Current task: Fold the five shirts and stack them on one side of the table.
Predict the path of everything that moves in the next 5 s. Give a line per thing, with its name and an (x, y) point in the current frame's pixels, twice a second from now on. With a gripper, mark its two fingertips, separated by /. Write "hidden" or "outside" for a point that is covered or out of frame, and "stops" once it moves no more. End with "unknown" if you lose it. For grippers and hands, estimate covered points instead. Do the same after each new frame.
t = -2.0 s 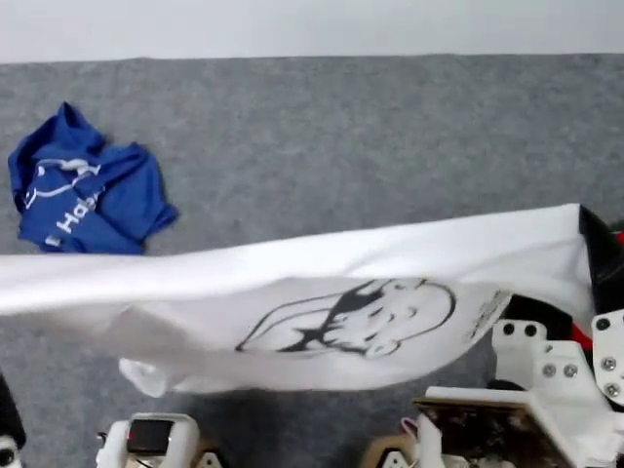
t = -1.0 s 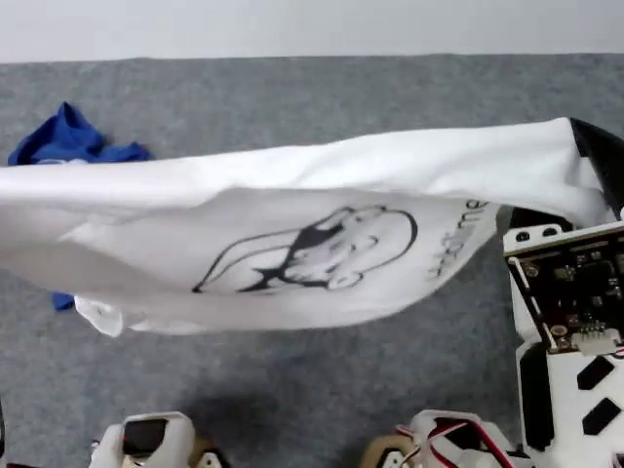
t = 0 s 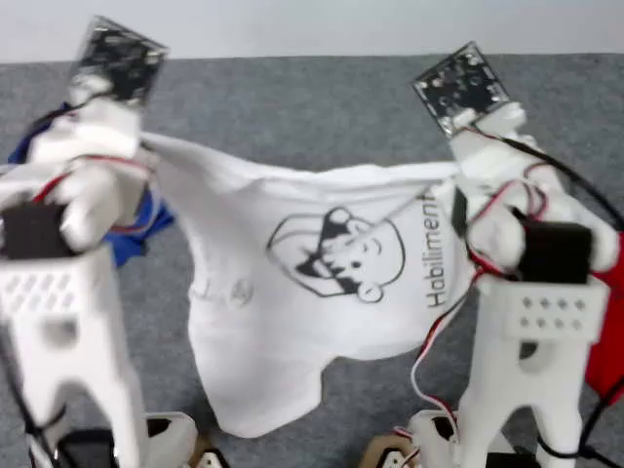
white printed T-shirt: (308, 265) (311, 265) (308, 244) (306, 234) (312, 252) (318, 264) (320, 270) (321, 274) (325, 275) stops
left gripper: (138, 139)/(133, 141) (178, 142)/(173, 142) (192, 119)/(186, 117) (198, 123)/(192, 120) (224, 166)/(219, 161) (235, 208)/(233, 202) (242, 262)/(240, 255) (240, 300)/(238, 293) (231, 312)/(228, 304) (225, 312)/(214, 289) (237, 322)/(218, 290)
right gripper: (456, 173)/(463, 178) (426, 157)/(432, 162) (413, 116)/(419, 120) (403, 119)/(409, 122) (425, 149)/(430, 154) (445, 168)/(449, 173) (458, 185)/(460, 192) (464, 198)/(466, 207) (483, 188)/(483, 215) (538, 179)/(541, 214) (563, 194)/(566, 230)

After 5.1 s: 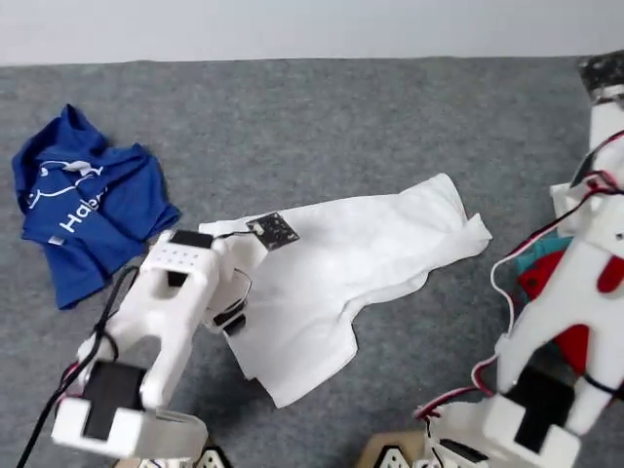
white printed T-shirt: (327, 275) (325, 275) (317, 277) (304, 279) (304, 279) (304, 279) (304, 279) (304, 279) (306, 279) stops
left gripper: (240, 325)/(219, 292) (241, 311)/(227, 286) (222, 299)/(217, 287) (192, 288)/(186, 276) (213, 293)/(205, 274) (235, 297)/(224, 272) (264, 314)/(253, 282) (286, 326)/(281, 296) (304, 320)/(301, 304) (319, 320)/(319, 310) (288, 285)/(282, 273)
right gripper: (566, 198)/(569, 234) (564, 212)/(564, 246) (564, 212)/(564, 246) (561, 211)/(561, 245) (547, 209)/(547, 244) (534, 207)/(533, 243) (524, 206)/(523, 242) (529, 209)/(528, 244) (529, 210)/(528, 245) (529, 210)/(528, 245) (524, 209)/(523, 243)

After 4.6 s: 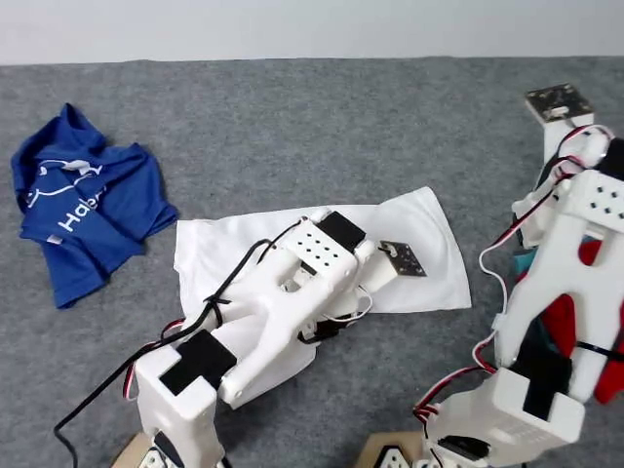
white printed T-shirt: (310, 279) (310, 279) (310, 279) (310, 279) (310, 279) (310, 279) (310, 279) (310, 278) (310, 275) (312, 269) (316, 258)
left gripper: (322, 321)/(323, 311) (280, 276)/(272, 263) (148, 230)/(133, 220) outside outside outside outside outside outside outside outside
right gripper: (529, 210)/(528, 245) (523, 208)/(521, 243) (477, 203)/(478, 236) (346, 276)/(350, 311) (301, 297)/(307, 379) (275, 318)/(298, 395) (270, 331)/(291, 390) (269, 346)/(277, 371) (266, 339)/(270, 349) (261, 311)/(265, 321) (248, 261)/(251, 273)

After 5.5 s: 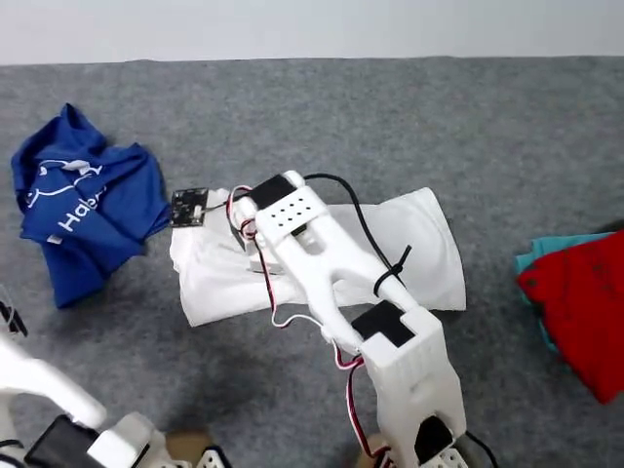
white printed T-shirt: (317, 258) (317, 258) (318, 258) (318, 258) (318, 258) (318, 258) (316, 258) (309, 259) (301, 259) (288, 261) (270, 263)
left gripper: outside outside outside (17, 312)/(5, 316) (47, 294)/(34, 297) (59, 284)/(46, 287) (59, 283)/(46, 286) (59, 283)/(47, 286) (60, 284)/(47, 287) stops
right gripper: (248, 243)/(253, 264) (238, 240)/(245, 268) (230, 235)/(238, 268) (232, 223)/(239, 254) (267, 195)/(274, 223) (352, 175)/(358, 201) (389, 191)/(401, 219) (367, 195)/(376, 215) (344, 198)/(351, 210) (302, 210)/(308, 219) (247, 227)/(252, 235)

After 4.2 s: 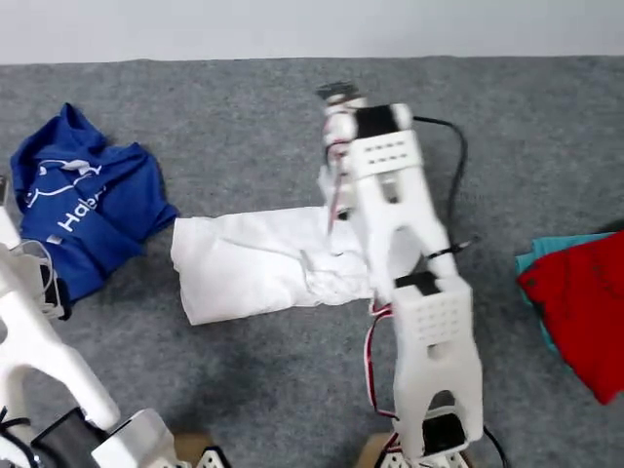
white printed T-shirt: (298, 259) (281, 262) (264, 264) (250, 267) (251, 268) stops
left gripper: (60, 284)/(48, 287) (62, 285)/(50, 288) (64, 287)/(51, 289) (65, 289)/(53, 291) (65, 288)/(52, 290) (64, 286)/(52, 288) (64, 286)/(52, 288) (64, 286)/(52, 288) (64, 286)/(52, 288) (70, 292)/(58, 294) (72, 294)/(60, 296)
right gripper: (335, 200)/(341, 209) (280, 217)/(286, 225) (225, 233)/(230, 242) (180, 243)/(185, 255) (182, 225)/(190, 251) (222, 225)/(228, 250) (225, 290)/(238, 317) (207, 275)/(219, 299) (198, 277)/(210, 300) (196, 262)/(207, 287) (216, 256)/(228, 282)

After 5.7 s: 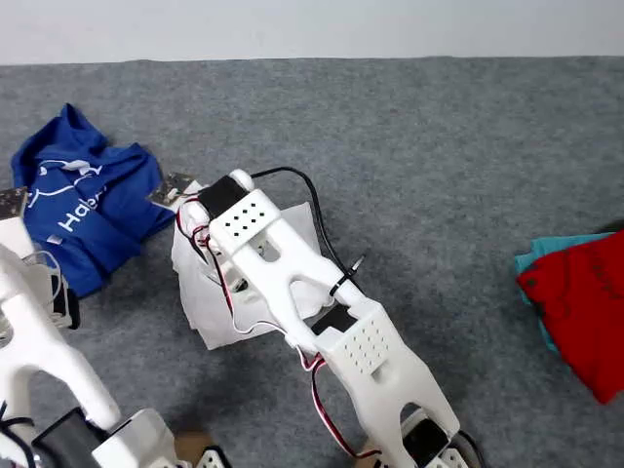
left gripper: (72, 293)/(59, 295) (71, 292)/(59, 293) (71, 292)/(59, 293) (70, 291)/(58, 293) (69, 290)/(57, 292) (71, 291)/(58, 293) (72, 293)/(60, 295) (71, 293)/(58, 294) (73, 288)/(60, 290) (119, 266)/(106, 265) (179, 247)/(165, 242)
right gripper: (222, 261)/(236, 290) (197, 258)/(210, 285) (198, 310)/(212, 338) (189, 309)/(203, 335) (178, 294)/(191, 319) (185, 307)/(199, 333) (192, 320)/(207, 348) (187, 321)/(203, 349) (208, 262)/(221, 287) (297, 208)/(307, 233) (396, 189)/(403, 216)

